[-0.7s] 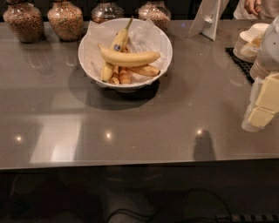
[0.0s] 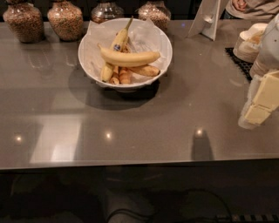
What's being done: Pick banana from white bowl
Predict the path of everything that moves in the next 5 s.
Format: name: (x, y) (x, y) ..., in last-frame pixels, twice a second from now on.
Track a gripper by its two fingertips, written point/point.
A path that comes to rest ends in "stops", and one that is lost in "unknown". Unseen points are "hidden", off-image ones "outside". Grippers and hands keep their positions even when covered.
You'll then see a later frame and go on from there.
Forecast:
robot gripper: (245, 125)/(240, 47) (220, 111)/(221, 34) (197, 96)/(201, 19) (177, 86)/(182, 12) (161, 78)/(165, 7) (149, 74)/(151, 6) (144, 75)/(144, 8) (138, 76)/(138, 13) (131, 75)/(133, 24) (126, 75)/(129, 35) (125, 74)/(126, 43)

